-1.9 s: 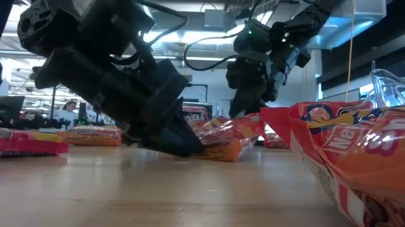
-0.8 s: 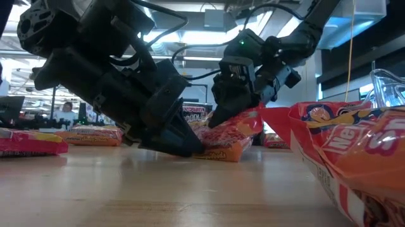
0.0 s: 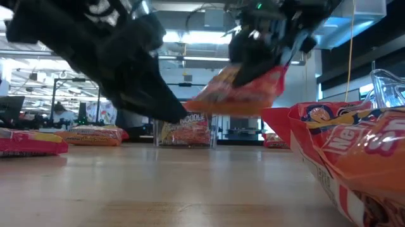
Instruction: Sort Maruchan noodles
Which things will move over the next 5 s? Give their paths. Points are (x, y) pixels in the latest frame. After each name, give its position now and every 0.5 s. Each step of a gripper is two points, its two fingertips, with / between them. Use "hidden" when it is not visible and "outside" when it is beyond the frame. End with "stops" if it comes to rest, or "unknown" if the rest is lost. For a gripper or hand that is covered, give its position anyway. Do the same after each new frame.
orange Saucy Noods packet: (239, 90) (324, 55) (357, 64) (355, 82) (348, 100) (342, 119) (340, 125) (339, 126) (334, 127) stops
robot's left gripper: (179, 120)/(185, 116) (179, 112)/(185, 105) (182, 112)/(190, 106) (183, 113)/(191, 107) (182, 113)/(189, 107) (183, 113)/(190, 107) (183, 113)/(190, 107) (183, 114)/(190, 107) (183, 113)/(190, 107) (192, 94)/(198, 80) (166, 92)/(167, 62)
robot's right gripper: (234, 87)/(235, 96) (320, 47)/(317, 55) (364, 68)/(359, 71) (358, 86)/(353, 87) (356, 110)/(350, 110) (348, 123)/(342, 122) (347, 129)/(334, 125) (338, 115)/(327, 110) (337, 110)/(327, 105) (312, 63)/(303, 72) outside

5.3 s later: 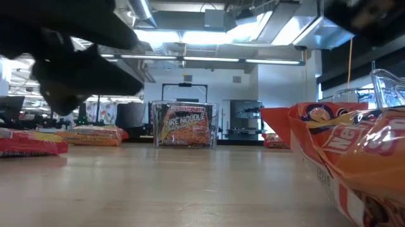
orange Saucy Noods packet: (358, 159) (278, 159) (237, 154) (222, 152) (222, 152) (220, 153) (218, 154) (234, 133) (262, 98) (308, 38) (336, 49)
robot's left gripper: (138, 87)/(133, 45) (117, 81)/(103, 29) (142, 65)/(139, 24) (205, 65)/(220, 32) (208, 139)/(225, 127) (196, 138)/(209, 132) (192, 139)/(203, 134) (195, 133)/(208, 127) (179, 32)/outside (146, 35)/outside (171, 55)/(165, 6)
robot's right gripper: outside (300, 108)/(268, 120) (205, 64)/(205, 81) (223, 98)/(223, 110) (232, 106)/(233, 126) (221, 113)/(229, 152) (196, 117)/(210, 168) (195, 125)/(199, 147) (220, 94)/(219, 103) (284, 26)/(281, 32) (336, 43)/(333, 44)

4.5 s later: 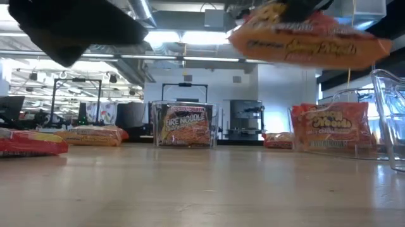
orange Saucy Noods packet: (308, 38) (336, 49) (345, 67) (347, 102) (346, 114) (346, 125) (347, 125) (355, 128) stops
orange Saucy Noods packet: (90, 136) (90, 136) (90, 136) (90, 136) (90, 136) (90, 136) (90, 136) (90, 136) (90, 136) (96, 137) (112, 139)
robot's left gripper: (146, 35)/outside (171, 55)/(165, 6) (177, 59)/(173, 10) (179, 61)/(177, 13) (182, 64)/(180, 21) (165, 56)/outside (105, 43)/(103, 14) (93, 85)/(103, 88) (90, 121)/(101, 125) (93, 132)/(103, 135) (115, 131)/(123, 125)
robot's right gripper: (284, 26)/(281, 32) (336, 43)/(333, 44) (334, 57)/(331, 56) (340, 114)/(336, 113) (337, 127)/(330, 124) (334, 86)/(324, 87) (253, 18)/(247, 37) (230, 63)/(225, 75) (226, 90)/(222, 96) (231, 73)/(225, 81) (284, 35)/(274, 48)

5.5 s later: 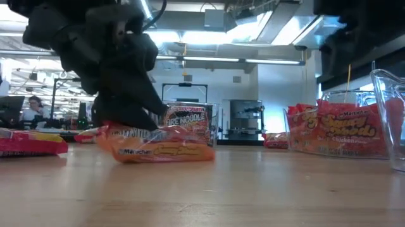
orange Saucy Noods packet: (357, 129) (357, 129) (357, 130) (355, 131) (349, 121) (339, 124) (342, 125) (346, 126) stops
robot's left gripper: (150, 139)/(156, 124) (156, 137)/(160, 120) (155, 135)/(159, 119) (155, 135)/(160, 119) (156, 134)/(161, 118) (154, 133)/(159, 116) (155, 132)/(159, 115) (161, 111)/(165, 91) stops
robot's right gripper: (352, 61)/(335, 74) (327, 96)/(326, 101) (334, 120)/(333, 119) (330, 121)/(330, 121) (329, 96)/(329, 96) (311, 104)/(311, 104) (322, 106)/(318, 105) (283, 54)/(281, 62) (335, 74)/(329, 77) (356, 98)/(349, 96) (347, 112)/(342, 104)

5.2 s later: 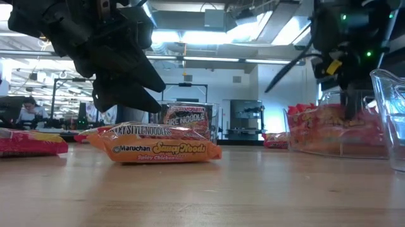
orange Saucy Noods packet: (155, 143) (155, 143) (155, 143) (165, 144) (182, 146) (192, 148) (195, 148) (199, 149) (199, 148) (196, 142) (201, 118)
robot's left gripper: (160, 110)/(164, 91) (163, 104)/(167, 83) (135, 100)/(138, 70) (117, 145)/(124, 130) (128, 150)/(137, 139) (152, 106)/(160, 89) (142, 149)/(147, 144) (141, 162)/(146, 161) (141, 161)/(146, 160) (145, 159)/(151, 157) (137, 150)/(138, 146)
robot's right gripper: (348, 118)/(344, 110) (332, 93)/(330, 89) (222, 64)/(223, 73) (193, 123)/(197, 125) (220, 140)/(218, 143) (230, 77)/(231, 87) (224, 109)/(230, 133) (211, 127)/(223, 155) (196, 133)/(209, 163) (179, 121)/(192, 151) (177, 118)/(180, 127)

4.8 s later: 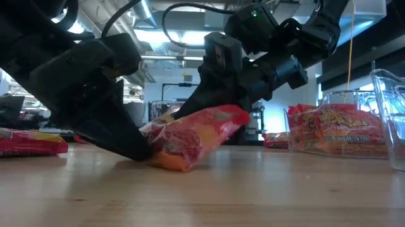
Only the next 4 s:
orange Saucy Noods packet: (193, 137) (213, 89) (273, 69) (344, 57) (363, 97) (366, 120) (366, 125) stops
robot's left gripper: (145, 159)/(150, 158) (138, 114)/(140, 97) (151, 111)/(156, 95) (154, 109)/(160, 95) (155, 109)/(162, 95) (157, 110)/(164, 96) (157, 110)/(164, 96) (162, 110)/(170, 97) (80, 99)/(85, 83)
robot's right gripper: (176, 119)/(182, 136) (196, 75)/(197, 87) (280, 32)/(277, 40) (341, 47)/(337, 51) (364, 89)/(358, 92) (368, 120)/(361, 120) (376, 122)/(363, 123) (318, 31)/(311, 50) (234, 22)/(231, 43)

